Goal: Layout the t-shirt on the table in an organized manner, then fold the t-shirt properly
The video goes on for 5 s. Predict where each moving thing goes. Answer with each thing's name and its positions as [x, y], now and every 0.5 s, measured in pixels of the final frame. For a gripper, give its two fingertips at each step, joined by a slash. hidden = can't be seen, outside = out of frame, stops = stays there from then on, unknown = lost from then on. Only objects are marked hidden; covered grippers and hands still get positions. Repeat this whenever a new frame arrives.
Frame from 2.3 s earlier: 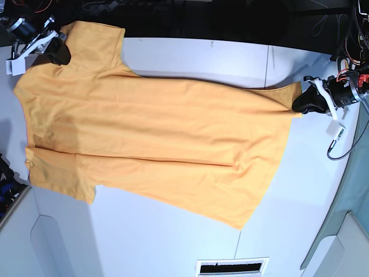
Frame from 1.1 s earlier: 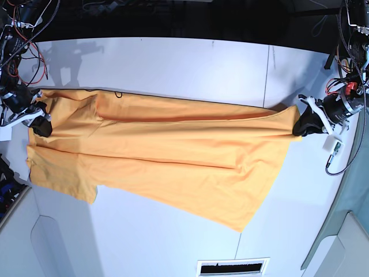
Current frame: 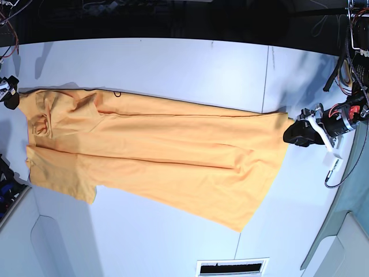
orange t-shirt: [157, 152] [157, 153] [158, 154] [157, 137] [155, 116] [154, 108] stops
robot's left gripper: [293, 142]/[281, 138] [289, 126]/[275, 123] [285, 133]/[277, 132] [283, 118]/[282, 118] [282, 80]/[282, 80] [287, 80]/[280, 76] [287, 123]/[278, 116] [278, 162]/[266, 155] [272, 164]/[260, 162] [263, 166]/[257, 165] [258, 164]/[257, 164]
robot's right gripper: [15, 109]/[3, 100] [30, 106]/[20, 95] [48, 117]/[38, 108] [40, 98]/[40, 97] [30, 70]/[29, 69] [28, 76]/[20, 70] [5, 108]/outside [18, 156]/[7, 150] [23, 148]/[13, 141] [29, 151]/[19, 145] [26, 145]/[25, 144]

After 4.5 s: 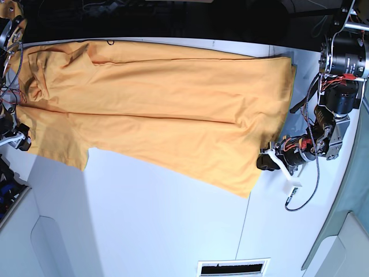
orange t-shirt: [154, 107] [154, 107] [152, 109] [149, 101] [146, 94] [144, 88] [144, 88] [144, 89] [142, 89] [140, 86] [145, 83]
robot's left gripper: [263, 166]/[256, 165] [259, 165]/[258, 164] [261, 174]/[261, 174] [270, 156]/[269, 156] [270, 120]/[269, 119] [284, 129]/[277, 125] [279, 139]/[266, 132] [265, 137]/[252, 132] [261, 125]/[261, 124] [272, 109]/[271, 108] [244, 90]/[243, 89]
robot's right gripper: [29, 151]/[19, 145] [26, 144]/[25, 144] [22, 161]/[22, 161] [13, 125]/[13, 125] [2, 89]/[1, 89] [1, 100]/outside [14, 136]/[4, 129] [31, 137]/[22, 132] [24, 139]/[23, 139] [6, 118]/[6, 118] [23, 89]/[22, 89]

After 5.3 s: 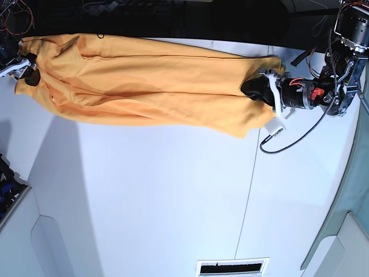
orange t-shirt: [147, 83] [144, 83] [142, 84] [144, 86] [149, 88] [150, 89] [149, 89] [143, 88] [132, 88] [108, 88] [107, 88]
robot's left gripper: [245, 92]/[241, 88] [264, 118]/[258, 115] [267, 111]/[257, 104] [284, 111]/[270, 106] [290, 109]/[275, 107] [301, 103]/[287, 102] [281, 100]/[268, 99] [263, 92]/[262, 92] [210, 96]/[208, 94] [134, 91]/[132, 90] [118, 110]/[103, 98]
robot's right gripper: [37, 86]/[27, 81] [10, 106]/[0, 102] [17, 92]/[17, 92] [41, 94]/[40, 94] [49, 96]/[49, 96] [49, 96]/[49, 96] [49, 97]/[49, 97] [49, 97]/[49, 97] [49, 97]/[49, 97] [49, 98]/[49, 98] [51, 101]/[44, 99]

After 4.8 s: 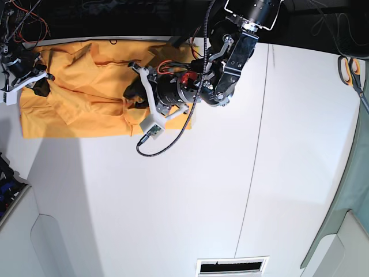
orange t-shirt: [108, 88] [105, 88] [106, 89] [106, 89] [96, 90] [99, 102] [116, 102] stops
robot's left gripper: [130, 104]/[120, 96] [103, 108]/[87, 97] [116, 110]/[101, 98] [136, 118]/[120, 108] [211, 120]/[195, 114] [167, 82]/[151, 76] [162, 89]/[147, 84] [161, 89]/[146, 84] [157, 84]/[143, 78] stops
robot's right gripper: [49, 98]/[49, 98] [28, 116]/[20, 112] [25, 110]/[12, 102] [45, 107]/[38, 103] [30, 111]/[29, 111] [57, 141]/[56, 141] [140, 102]/[135, 105] [174, 113]/[156, 125] [166, 120]/[147, 131] [71, 153]/[70, 153] [92, 118]/[91, 118]

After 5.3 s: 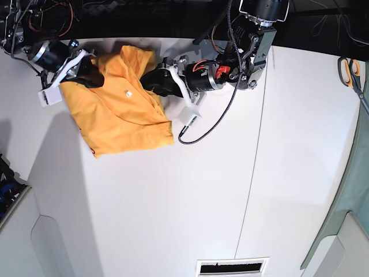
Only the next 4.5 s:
orange t-shirt: [116, 103] [116, 103] [115, 103] [118, 104] [137, 110] [154, 114] [163, 113] stops
robot's left gripper: [157, 90]/[143, 84] [167, 112]/[153, 104] [139, 96]/[135, 91] [97, 59]/[94, 55] [148, 84]/[144, 82] [182, 128]/[178, 125] [185, 136]/[181, 134] [200, 147]/[197, 145] [238, 65]/[234, 61] outside
robot's right gripper: [102, 87]/[101, 87] [98, 106]/[98, 106] [79, 165]/[79, 165] [96, 151]/[96, 151] [100, 139]/[100, 139] [117, 108]/[117, 108] [134, 93]/[134, 93] [124, 102]/[124, 102] [83, 65]/[82, 65] outside

